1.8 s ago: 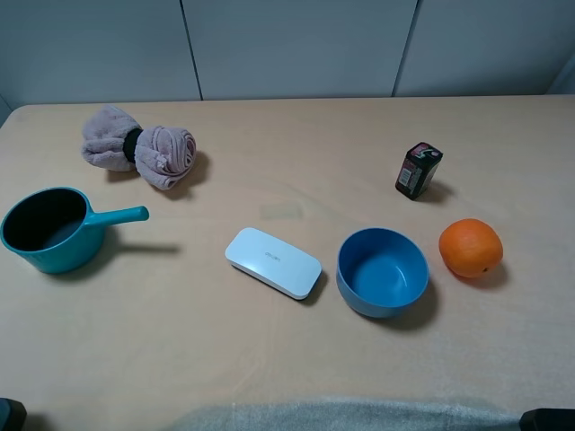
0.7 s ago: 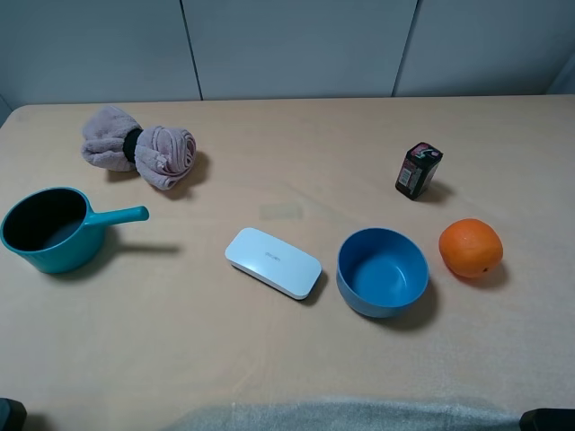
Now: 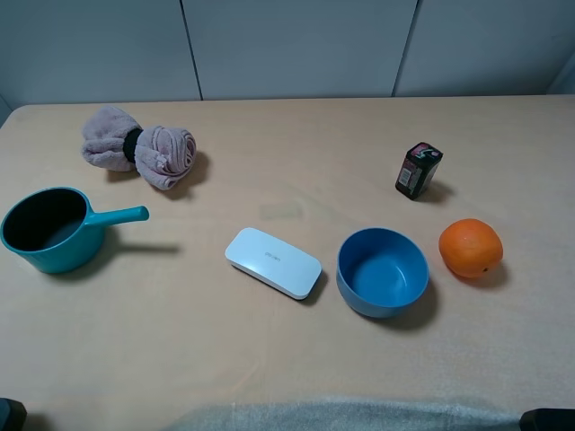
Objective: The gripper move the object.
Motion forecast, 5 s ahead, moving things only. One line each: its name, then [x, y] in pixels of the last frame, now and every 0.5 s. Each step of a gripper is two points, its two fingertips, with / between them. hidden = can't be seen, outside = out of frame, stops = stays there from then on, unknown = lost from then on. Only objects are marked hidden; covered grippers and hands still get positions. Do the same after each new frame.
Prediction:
black robot gripper: outside outside [9, 132]/[3, 123] [75, 139]/[65, 127] [160, 162]/[152, 139] [231, 205]/[231, 177] [239, 230]/[243, 202] [247, 256]/[255, 224] [247, 269]/[261, 232] [247, 282]/[267, 239] [251, 287]/[274, 242]

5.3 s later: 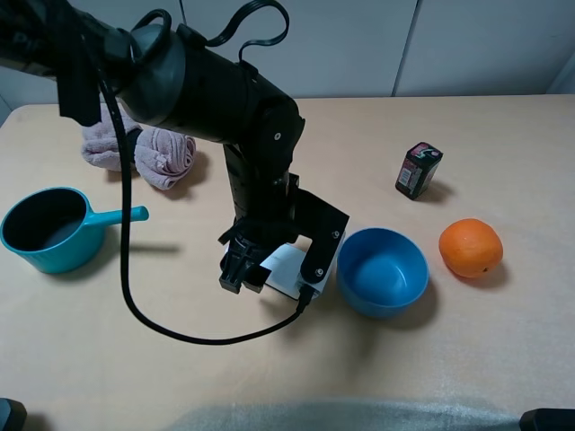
white whiteboard eraser: [273, 263] [274, 262] [277, 258] [273, 263] [273, 263] [273, 263] [273, 263] [273, 263] [277, 258] [283, 243] [290, 229]
black robot gripper: [254, 289]/[278, 243] [258, 288]/[282, 242] [261, 286]/[286, 241] [261, 283]/[286, 239] [263, 279]/[287, 236] [264, 284]/[287, 243] [264, 287]/[287, 246] [264, 287]/[286, 247] [267, 280]/[285, 245] [278, 267]/[290, 230] [288, 254]/[295, 214]

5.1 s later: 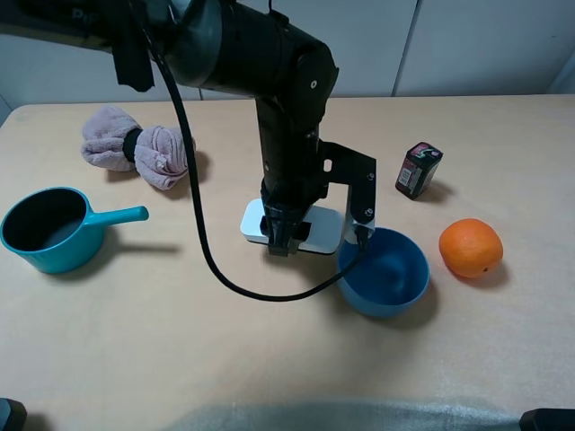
white whiteboard eraser: [291, 226] [274, 189] [272, 152] [259, 134] [232, 101] [221, 86] [228, 99] [239, 120] [241, 130] [243, 134] [243, 136]
black robot gripper: [289, 251]/[296, 212] [278, 212]/[272, 175] [286, 172]/[261, 141] [278, 148]/[244, 122] [251, 113]/[217, 89] [241, 98]/[206, 75] [247, 111]/[213, 90] [258, 131]/[225, 111] [259, 141]/[227, 121] [260, 145]/[229, 125] [260, 147]/[229, 127]

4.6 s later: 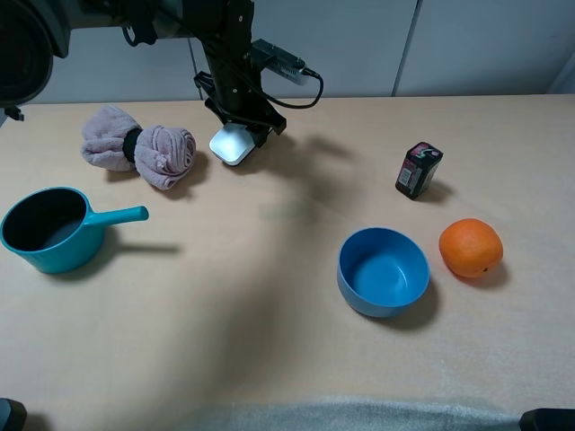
white whiteboard eraser: [243, 135] [243, 137] [243, 139] [244, 141] [245, 145] stops
black robot gripper: [261, 145]/[229, 126] [260, 148]/[229, 128] [260, 150]/[229, 130] [260, 151]/[228, 131] [262, 151]/[227, 130] [262, 139]/[224, 118] [262, 112]/[221, 89] [258, 85]/[214, 61] [160, 77]/[123, 53] [90, 71]/[57, 47] outside

